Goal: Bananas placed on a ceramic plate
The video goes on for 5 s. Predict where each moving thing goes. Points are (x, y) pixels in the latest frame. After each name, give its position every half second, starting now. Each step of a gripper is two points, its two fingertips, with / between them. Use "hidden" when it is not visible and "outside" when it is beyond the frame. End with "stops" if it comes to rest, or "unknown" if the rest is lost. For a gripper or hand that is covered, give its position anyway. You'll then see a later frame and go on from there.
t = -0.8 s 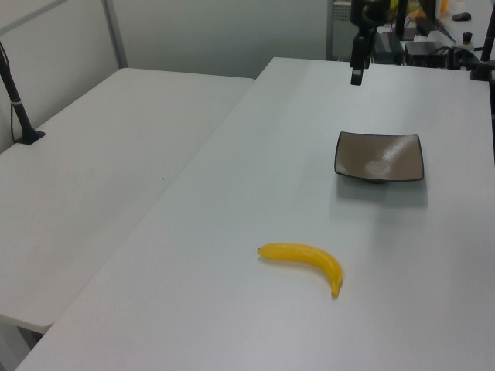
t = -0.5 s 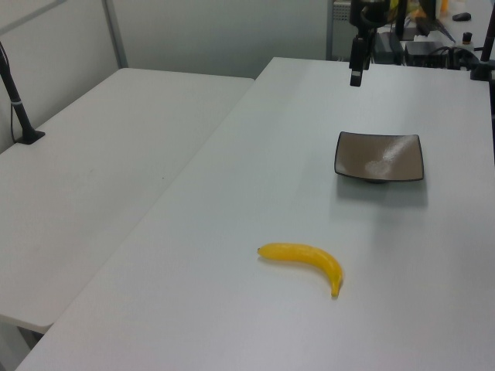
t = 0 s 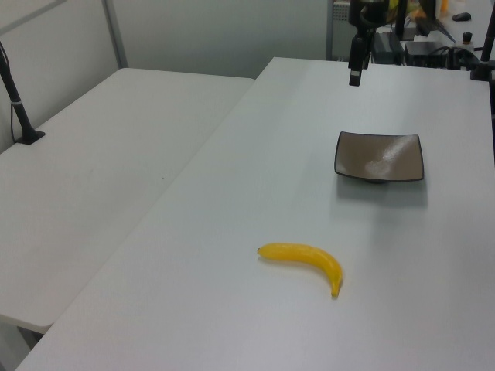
yellow banana: (309, 259) (309, 259) (309, 259) (309, 259) (309, 259) (309, 259) (309, 259) (309, 259) (308, 259) (305, 248) (308, 203)
gripper: (362, 69)/(354, 85) (357, 54)/(349, 70) (352, 51)/(341, 66) (336, 107)/(323, 126) (316, 168)/(303, 191) (310, 201)/(297, 228) (305, 225)/(291, 253) (305, 237)/(292, 265) (302, 248)/(295, 263) (299, 249)/(295, 259) (300, 203)/(295, 212)

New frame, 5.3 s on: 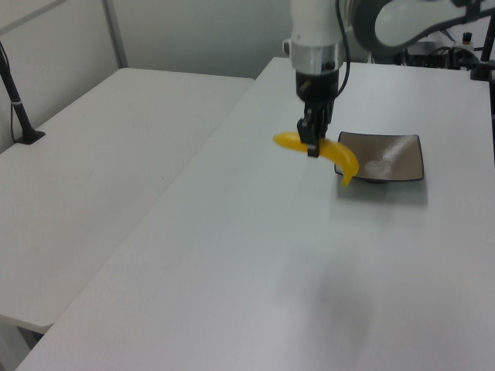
yellow banana: (325, 151) (348, 109) (371, 107) (378, 127) (376, 145) (377, 152) (378, 158) stops
gripper: (318, 150)/(312, 158) (348, 97)/(342, 103) (372, 107)/(367, 113) (376, 130)/(371, 137) (376, 144)/(369, 150) (377, 151)/(371, 157) (381, 145)/(367, 158) (371, 105)/(353, 119) (371, 52)/(353, 63) (370, 48)/(362, 61) (370, 52)/(366, 65)

